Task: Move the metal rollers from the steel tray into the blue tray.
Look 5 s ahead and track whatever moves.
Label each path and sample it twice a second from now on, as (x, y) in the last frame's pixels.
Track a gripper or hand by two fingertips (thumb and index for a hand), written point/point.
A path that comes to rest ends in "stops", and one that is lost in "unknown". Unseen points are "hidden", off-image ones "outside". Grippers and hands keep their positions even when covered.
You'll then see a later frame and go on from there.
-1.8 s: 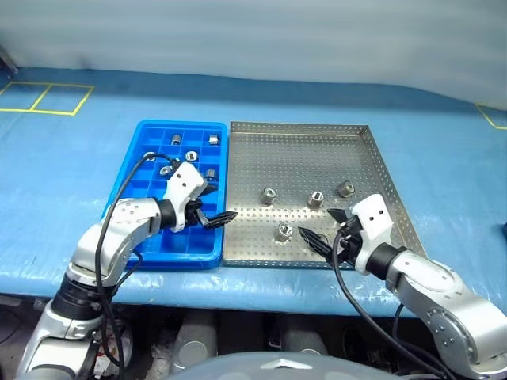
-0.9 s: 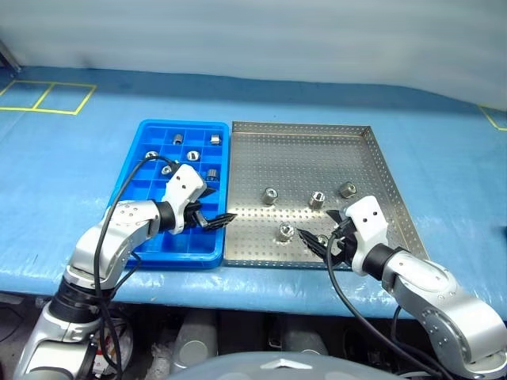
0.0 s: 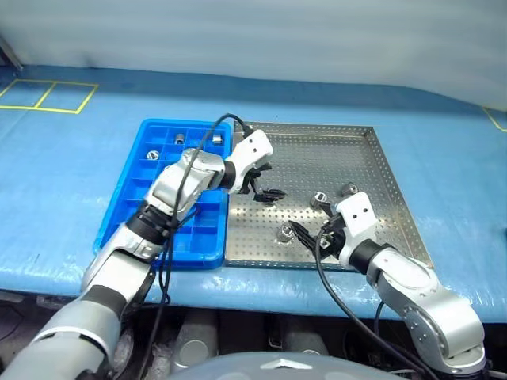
metal roller: (270, 197) (268, 195) (269, 174) (216, 153) hidden hidden hidden (137, 191) stops
metal roller: (285, 233) (282, 231) (281, 232) (284, 232) hidden hidden hidden (283, 231) (281, 198) (281, 180) (282, 183)
left gripper: (286, 194)/(272, 167) (279, 203)/(270, 181) (279, 181)/(266, 164) (226, 157)/(208, 150) (173, 168)/(151, 166) (201, 192)/(179, 181) (245, 215)/(227, 195) (280, 245)/(272, 213) (277, 248)/(270, 214) (281, 241)/(272, 208) (294, 206)/(277, 178)
right gripper: (289, 221)/(319, 203) (288, 222)/(319, 206) (282, 219)/(312, 201) (257, 216)/(285, 194) (237, 221)/(261, 194) (254, 224)/(279, 199) (278, 226)/(307, 205) (296, 230)/(330, 212) (297, 228)/(330, 211) (296, 226)/(330, 209) (293, 224)/(327, 207)
human hand: outside outside outside outside outside outside outside (309, 216)/(295, 207) (292, 198)/(282, 186) (318, 189)/(312, 178) (372, 192)/(367, 185)

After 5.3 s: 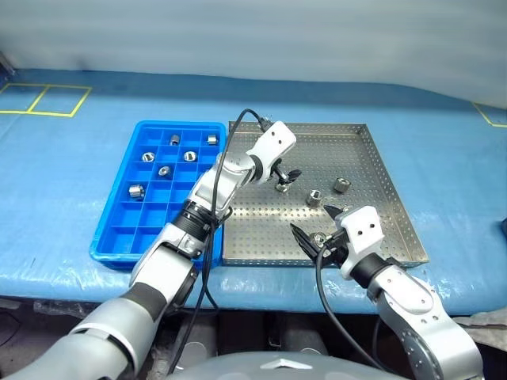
metal roller: (137, 191) (137, 191) (136, 191) (135, 191) (135, 191) hidden (153, 184) (145, 187) (137, 191) (132, 193) (132, 193)
metal roller: (282, 184) (284, 184) (277, 168) (264, 140) (224, 149) (181, 184) (167, 206) (159, 213) (152, 219) (150, 221) (148, 222)
metal roller: (314, 198) (315, 198) (314, 198) (313, 197) hidden (326, 203) (328, 204) (321, 201) (315, 198) (312, 192) (307, 176)
left gripper: (301, 172)/(277, 150) (301, 183)/(280, 166) (292, 171)/(272, 157) (277, 144)/(257, 131) (237, 153)/(215, 142) (192, 188)/(171, 177) (191, 205)/(170, 195) (250, 194)/(228, 177) (301, 188)/(280, 165) (318, 202)/(299, 178) (314, 203)/(298, 180)
right gripper: (290, 223)/(323, 206) (286, 222)/(320, 205) (278, 221)/(311, 202) (266, 219)/(297, 198) (240, 222)/(266, 196) (213, 234)/(235, 201) (216, 238)/(239, 207) (245, 236)/(272, 212) (271, 235)/(301, 215) (279, 233)/(311, 216) (278, 231)/(311, 214)
human hand: outside outside outside outside outside outside outside outside (459, 291)/(451, 277) (321, 198)/(308, 179) (309, 189)/(299, 159)

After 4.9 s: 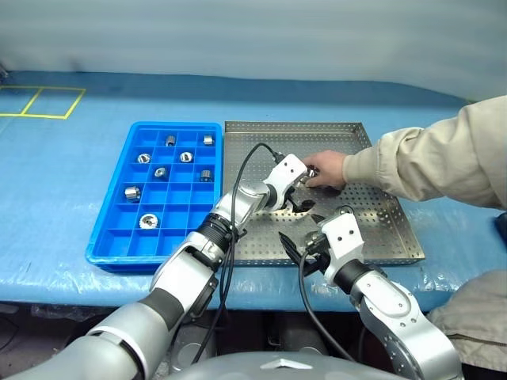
metal roller: (132, 193) (129, 195) (125, 196) (123, 198) (131, 194) (134, 192) (135, 192) (135, 192) hidden (173, 176) (185, 172)
metal roller: (148, 222) (146, 223) (143, 225) (141, 226) (147, 222) hidden hidden (151, 221) hidden (185, 207) (195, 203)
metal roller: (311, 173) (303, 175) (299, 174) (297, 173) (305, 175) (308, 174) (309, 173) (309, 172) (270, 157) (233, 156) (228, 169)
metal roller: (314, 240) (313, 239) (310, 238) (308, 237) (313, 239) (315, 240) (315, 240) (315, 241) hidden hidden (354, 267)
left gripper: (314, 203)/(298, 180) (312, 184)/(293, 164) (310, 162)/(287, 145) (316, 127)/(287, 113) (279, 131)/(246, 115) (271, 163)/(240, 143) (272, 186)/(242, 165) (272, 209)/(244, 187) (235, 196)/(203, 180) (209, 189)/(174, 179) (210, 196)/(175, 187)
right gripper: (279, 232)/(311, 215) (282, 218)/(316, 205) (286, 202)/(322, 193) (290, 177)/(326, 173) (295, 165)/(327, 161) (295, 161)/(325, 159) (298, 162)/(323, 161) (300, 162)/(321, 163) (261, 149)/(281, 145) (225, 146)/(244, 142) (220, 163)/(238, 157)

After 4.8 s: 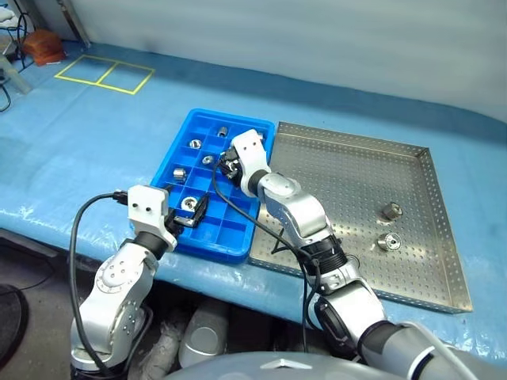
metal roller: (179, 174) (195, 170) (197, 169) (182, 173) (150, 184) (133, 192) (133, 192) (133, 192) (133, 192) (144, 188) (164, 180)
metal roller: (189, 204) (203, 200) (205, 199) hidden (151, 220) (150, 221) (149, 221) (149, 221) (149, 221) (159, 217) (176, 209)
metal roller: (228, 165) (227, 177) (234, 183) (224, 187) (197, 192) (242, 197) (288, 204) (293, 209) (294, 210) (272, 199) (236, 182)
metal roller: (349, 264) (361, 272) (362, 273) (349, 266) (326, 250) (314, 242) (314, 241) (314, 242) (314, 242) hidden hidden
left gripper: (208, 193)/(172, 185) (213, 200)/(179, 189) (220, 198)/(187, 186) (242, 206)/(212, 186) (266, 222)/(241, 195) (278, 233)/(255, 203) (279, 236)/(257, 205) (279, 236)/(258, 206) (279, 238)/(258, 208) (261, 231)/(236, 206) (231, 218)/(200, 202)
right gripper: (221, 158)/(239, 152) (218, 172)/(237, 164) (221, 180)/(244, 168) (250, 184)/(280, 172) (283, 200)/(319, 190) (299, 209)/(335, 201) (300, 210)/(336, 201) (296, 205)/(328, 196) (289, 206)/(312, 198) (265, 198)/(283, 188) (230, 184)/(247, 171)
human hand: outside outside (436, 217)/(433, 207) (285, 169)/(280, 162) (193, 176)/(185, 171) (243, 198)/(233, 194) (381, 247)/(374, 239) (481, 320)/(475, 311) outside outside outside

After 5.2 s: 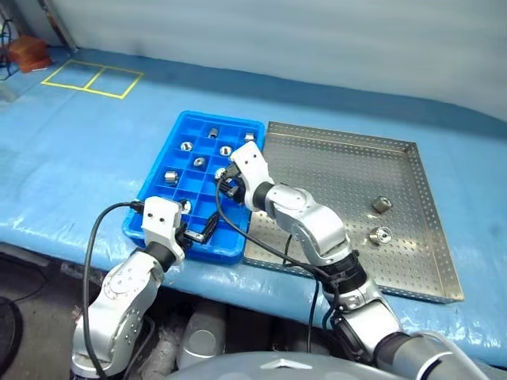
metal roller: (171, 177) (212, 166) (215, 166) (215, 166) (215, 166) (181, 173) (154, 184) (139, 191) (124, 198) (129, 195) (136, 191)
metal roller: (183, 207) (218, 197) (221, 196) (220, 197) (220, 197) (190, 203) (167, 213) (155, 220) (142, 226) hidden hidden
metal roller: (222, 175) (226, 177) (239, 177) (250, 177) (254, 186) hidden hidden hidden (175, 196) hidden hidden
metal roller: hidden (372, 284) hidden hidden hidden (348, 264) (328, 253) (317, 247) (305, 241) (277, 218) (243, 189)
left gripper: (219, 212)/(185, 200) (218, 215)/(184, 204) (230, 214)/(197, 199) (234, 213)/(203, 197) (238, 214)/(206, 196) (273, 199)/(246, 175) (288, 214)/(271, 186) (293, 234)/(289, 203) (299, 255)/(307, 221) (275, 228)/(277, 203) (249, 195)/(238, 177)
right gripper: (216, 179)/(233, 165) (219, 180)/(235, 166) (233, 181)/(249, 167) (242, 182)/(259, 168) (237, 189)/(264, 168) (275, 184)/(310, 170) (297, 202)/(336, 191) (315, 218)/(355, 210) (332, 234)/(375, 228) (310, 224)/(349, 214) (283, 213)/(317, 196)

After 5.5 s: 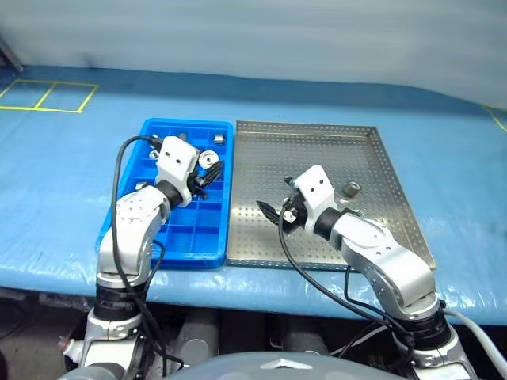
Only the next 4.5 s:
metal roller: (143, 188) hidden (197, 170) (211, 167) (211, 167) (200, 169) (150, 184) (124, 197) (118, 201) (110, 206)
metal roller: hidden (181, 208) (205, 200) (217, 198) (217, 198) (208, 197) hidden (143, 221) (137, 224) (130, 229)
metal roller: hidden (215, 186) (240, 184) (253, 184) (253, 184) (241, 184) hidden (173, 197) (168, 200) (161, 203)
metal roller: (208, 160) (172, 190) (162, 206) (169, 201) (180, 198) hidden hidden (114, 250) (109, 255) (102, 261)
left gripper: (223, 162)/(199, 151) (185, 191)/(162, 182) (174, 206)/(152, 199) (181, 202)/(160, 195) (191, 199)/(170, 191) (215, 178)/(179, 167) (277, 179)/(250, 156) (317, 195)/(295, 169) (325, 203)/(307, 178) (326, 209)/(313, 185)
right gripper: (257, 201)/(285, 179) (225, 213)/(246, 183) (214, 222)/(234, 189) (219, 221)/(240, 189) (224, 218)/(246, 188) (238, 208)/(264, 180) (292, 198)/(330, 187) (330, 201)/(373, 199) (340, 205)/(385, 206) (345, 210)/(390, 212)

